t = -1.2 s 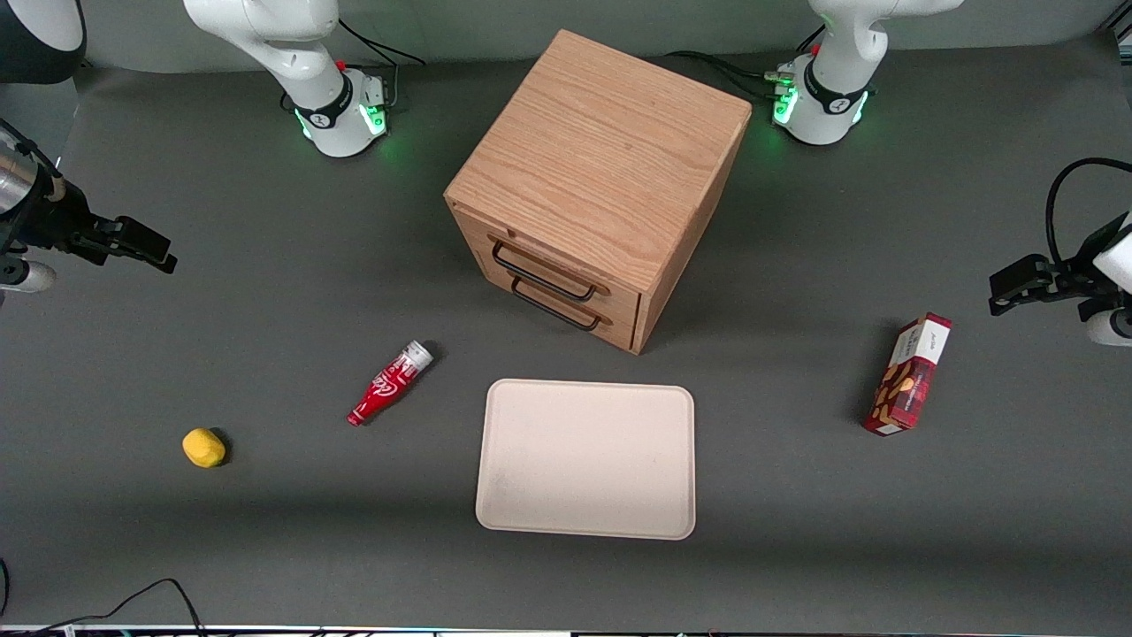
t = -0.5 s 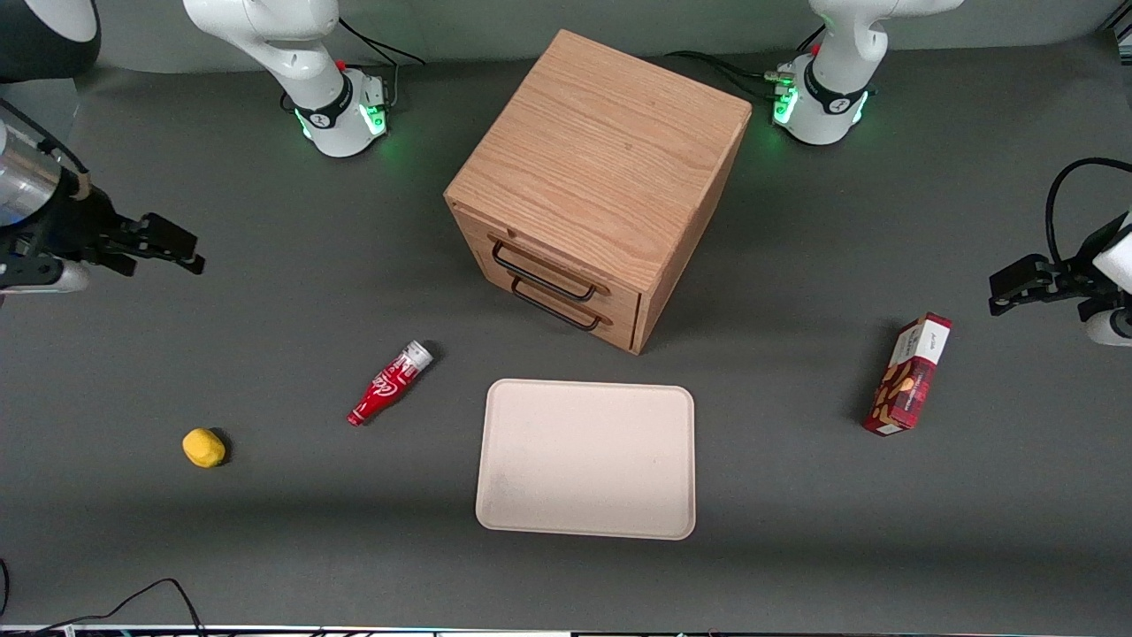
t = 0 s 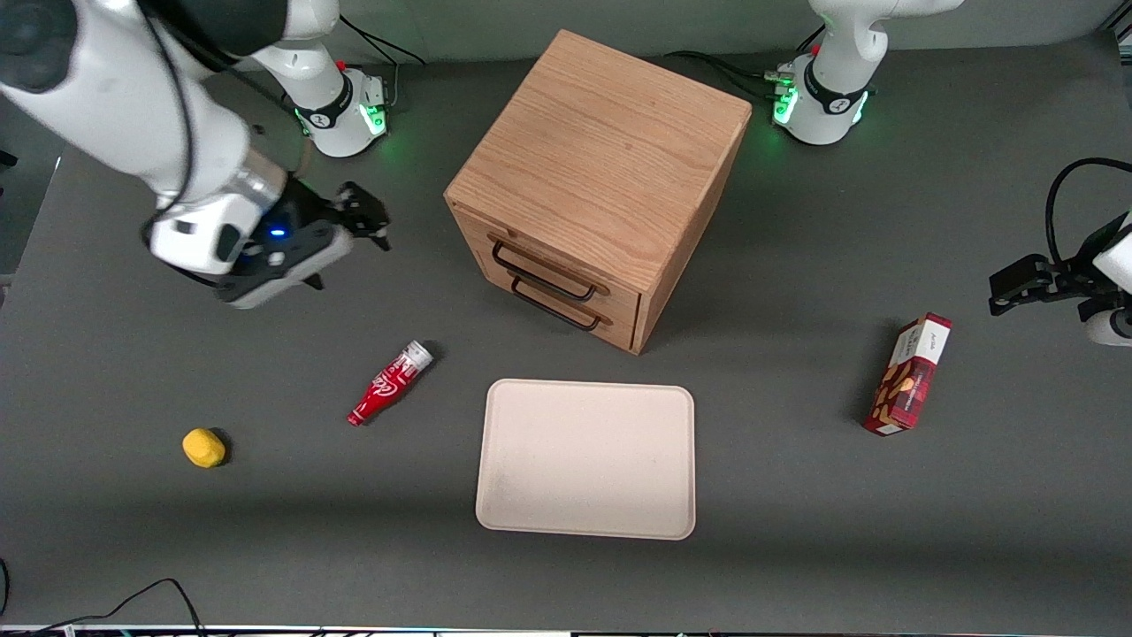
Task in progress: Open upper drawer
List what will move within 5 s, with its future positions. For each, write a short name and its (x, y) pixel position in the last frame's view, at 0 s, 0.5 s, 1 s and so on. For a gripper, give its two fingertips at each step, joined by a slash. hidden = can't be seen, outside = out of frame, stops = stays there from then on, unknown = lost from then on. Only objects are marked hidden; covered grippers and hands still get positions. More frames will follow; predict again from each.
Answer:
wooden upper drawer: (580, 202) (580, 202) (580, 202) (580, 202) (575, 212) (560, 236) (537, 277) (517, 313) (509, 327) stops
gripper: (323, 283)/(384, 247) (438, 289)/(485, 242) (482, 307)/(516, 254) (510, 327)/(540, 277) (510, 334)/(539, 284) (486, 365)/(515, 315) (448, 409)/(483, 359) (416, 441)/(454, 391) (402, 457)/(442, 407) (403, 459)/(443, 410) (392, 450)/(432, 400)

